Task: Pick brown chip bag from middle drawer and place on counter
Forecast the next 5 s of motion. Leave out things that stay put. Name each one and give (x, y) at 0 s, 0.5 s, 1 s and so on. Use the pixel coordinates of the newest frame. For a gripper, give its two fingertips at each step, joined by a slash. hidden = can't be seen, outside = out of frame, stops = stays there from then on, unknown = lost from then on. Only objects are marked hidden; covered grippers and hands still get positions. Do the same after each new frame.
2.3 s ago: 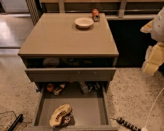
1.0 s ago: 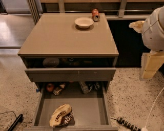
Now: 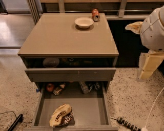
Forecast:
robot gripper: (125, 28)/(138, 81) (121, 33)/(137, 85) (117, 39)/(136, 89) (113, 49)/(134, 98) (106, 68)/(131, 115) (105, 68)/(128, 115) (95, 70)/(118, 115) (85, 72)/(108, 116) (86, 71)/(108, 116) (79, 66)/(100, 107) (76, 67)/(98, 107)

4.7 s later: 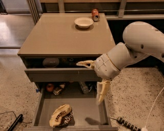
robot gripper: (76, 64)/(98, 104) (76, 69)/(98, 108) (76, 74)/(98, 111) (75, 77)/(97, 113) (73, 75)/(93, 110) (61, 73)/(80, 105) (57, 72)/(75, 104) (57, 81)/(76, 111) (56, 90)/(76, 119) (56, 88)/(75, 120) (56, 86)/(73, 120)

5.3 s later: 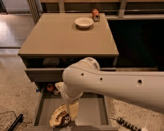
robot gripper: (55, 84)/(71, 120) (55, 84)/(70, 120) (54, 84)/(69, 120) (50, 85)/(65, 119) (48, 86)/(63, 120) (47, 88)/(61, 122) (45, 87)/(58, 118) (45, 90)/(58, 121) (43, 98)/(57, 130) (43, 101)/(58, 130) (43, 102)/(58, 130)

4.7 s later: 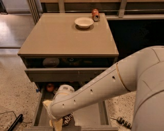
robot gripper: (43, 102)/(58, 130) (43, 101)/(58, 130) (42, 98)/(57, 129) (41, 97)/(56, 128) (40, 100)/(54, 130) (46, 96)/(59, 128) (52, 92)/(64, 125) (60, 88)/(70, 121) (60, 88)/(70, 121) (62, 84)/(72, 116) (60, 85)/(71, 117)

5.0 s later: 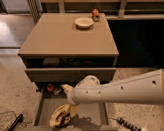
brown chip bag: (61, 116) (61, 116) (61, 116) (61, 116) (61, 116) (60, 116) (60, 116) (63, 112) (70, 104) (77, 96) (83, 91)
robot gripper: (60, 85)/(71, 117) (60, 89)/(70, 121) (58, 94)/(69, 125) (59, 96)/(68, 123) (60, 102)/(66, 115) (62, 105)/(65, 112) (62, 107)/(65, 111) (65, 103)/(68, 107) (73, 94)/(75, 98) (80, 86)/(82, 90) (87, 81)/(89, 85)

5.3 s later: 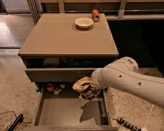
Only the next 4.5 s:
brown chip bag: (87, 88) (92, 82) (97, 76) (102, 70) (105, 64) (109, 56) (110, 52) (117, 42) (124, 27) (124, 27)
robot gripper: (91, 78)/(93, 82) (97, 72)/(98, 76) (102, 65)/(104, 70) (108, 58)/(109, 63) (112, 51)/(113, 57) (116, 43)/(117, 48) (118, 38)/(119, 44) (125, 26)/(126, 32) (134, 9)/(135, 16) (134, 9)/(135, 16)

